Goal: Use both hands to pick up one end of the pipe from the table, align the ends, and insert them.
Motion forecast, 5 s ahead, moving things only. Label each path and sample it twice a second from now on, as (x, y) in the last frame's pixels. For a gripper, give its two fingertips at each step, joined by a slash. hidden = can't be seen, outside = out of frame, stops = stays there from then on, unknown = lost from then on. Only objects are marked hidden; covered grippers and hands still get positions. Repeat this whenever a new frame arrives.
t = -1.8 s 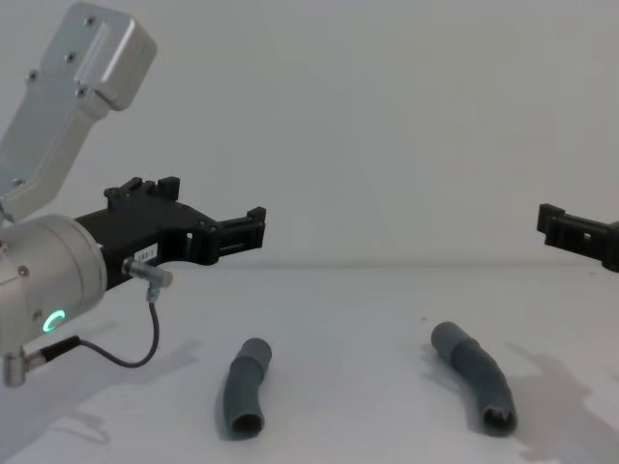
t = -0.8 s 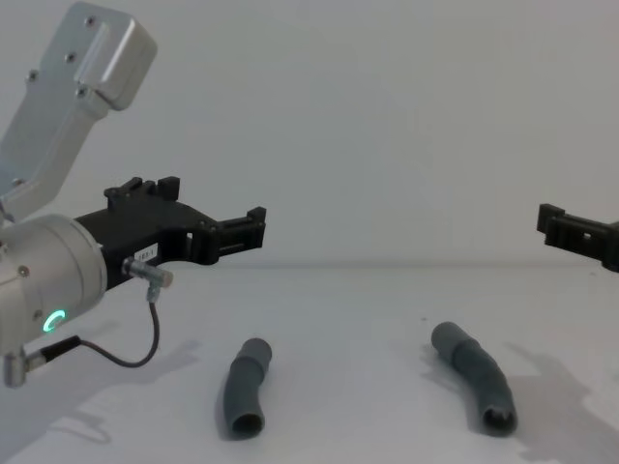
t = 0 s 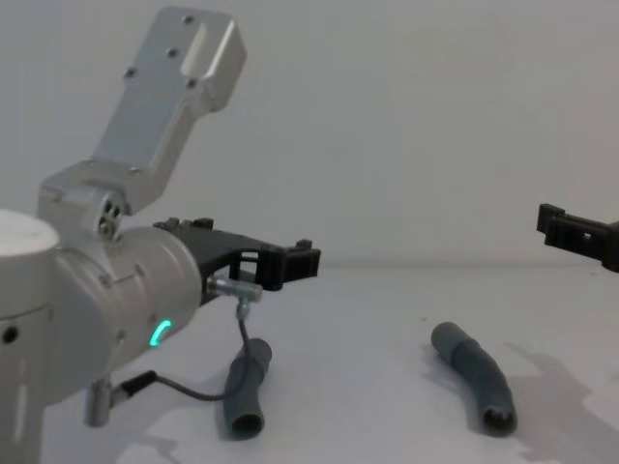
gray corrugated pipe with white connector: (246, 384) (246, 384) (246, 384) (246, 384) (246, 384) (246, 384) (247, 384) (252, 385) (258, 386) (258, 379) (247, 364)
robot's left gripper: (209, 228)/(302, 251) (185, 268)/(288, 290) (158, 320)/(263, 336) (164, 346)/(265, 358) (176, 348)/(272, 360) (202, 343)/(294, 356) (217, 349)/(302, 362) (236, 358)/(282, 365) (244, 361)/(276, 366) (244, 356)/(275, 361) (232, 336)/(263, 342)

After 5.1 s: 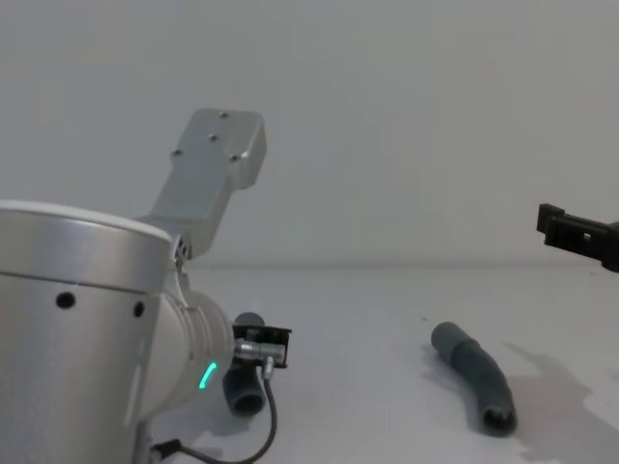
gray corrugated pipe with white connector: (245, 361) (250, 325) (256, 289) (261, 253) (258, 246) (246, 244) (220, 247) (195, 253) (187, 255) stops
robot's left gripper: (229, 333)/(261, 339) (236, 288)/(266, 296) (253, 250)/(281, 260) (266, 230)/(290, 243) (270, 225)/(289, 239) (268, 223)/(279, 237) (251, 228)/(251, 241) (228, 235)/(219, 248) (220, 237)/(212, 251) stops
robot's right gripper: (542, 213)/outside (542, 213)/outside (542, 213)/outside (542, 213)/outside (542, 213)/outside (542, 213)/outside (542, 213)/outside (542, 213)/outside (542, 213)/outside (525, 195)/(613, 185) (487, 199)/(576, 198)

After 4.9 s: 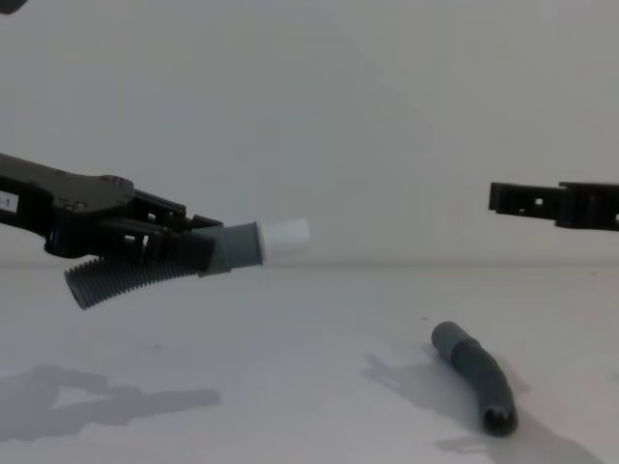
gray corrugated pipe with gray socket: (479, 374) (479, 374) (479, 374) (479, 374) (479, 374) (479, 374) (479, 374) (479, 374) (482, 377) (487, 381) (475, 347)
robot's right gripper: (493, 193)/(581, 191) (460, 245)/(547, 239) (446, 305)/(527, 282) (446, 331)/(523, 303) (441, 339)/(519, 316) (441, 348)/(520, 329) (436, 358)/(514, 339) (433, 366)/(508, 347) (454, 368)/(494, 360) (472, 375)/(488, 372) (460, 340)/(475, 336)

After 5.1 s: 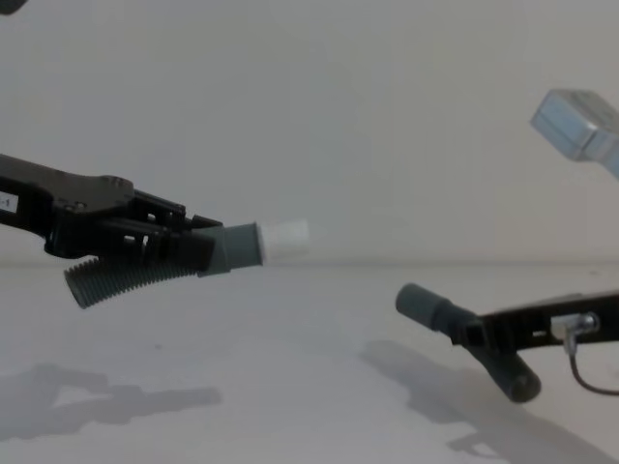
gray corrugated pipe with gray socket: (471, 336) (447, 280) (445, 251) (444, 221) (457, 204) (486, 214) (491, 225) (496, 236) (474, 231) (452, 226) (435, 231)
robot's right gripper: (455, 329)/(469, 325) (432, 276)/(444, 270) (417, 238)/(426, 228) (421, 213)/(426, 200) (453, 206)/(452, 189) (494, 220)/(485, 199) (497, 230)/(488, 207) (500, 241)/(492, 219) (484, 235)/(478, 214) (452, 230)/(447, 210) (436, 237)/(431, 217)

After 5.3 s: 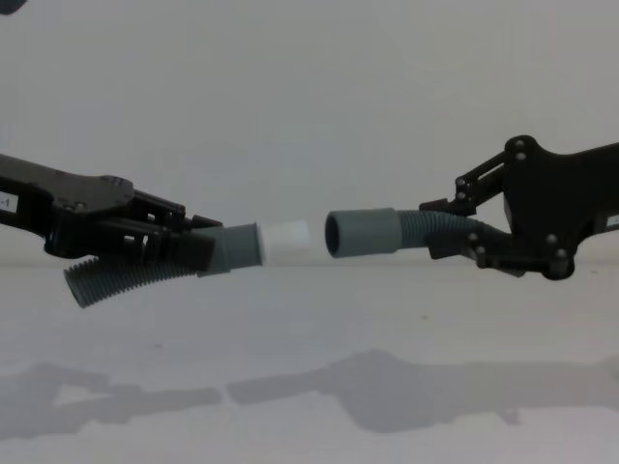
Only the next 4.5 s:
gray corrugated pipe with white connector: (187, 256) (187, 256) (187, 256) (187, 256) (187, 256) (186, 256) (183, 258) (180, 262) (191, 304) (210, 372)
gray corrugated pipe with gray socket: (426, 234) (413, 238) (407, 239) (400, 239) (403, 233) (406, 233) (402, 240) (392, 247) (384, 250) (376, 250)
robot's right gripper: (425, 240)/(421, 219) (413, 243)/(409, 223) (407, 244)/(403, 224) (398, 243)/(394, 223) (400, 239)/(396, 219) (408, 235)/(403, 215) (399, 247)/(394, 226) (390, 251)/(385, 230) (382, 254)/(377, 233) (377, 254)/(372, 233)

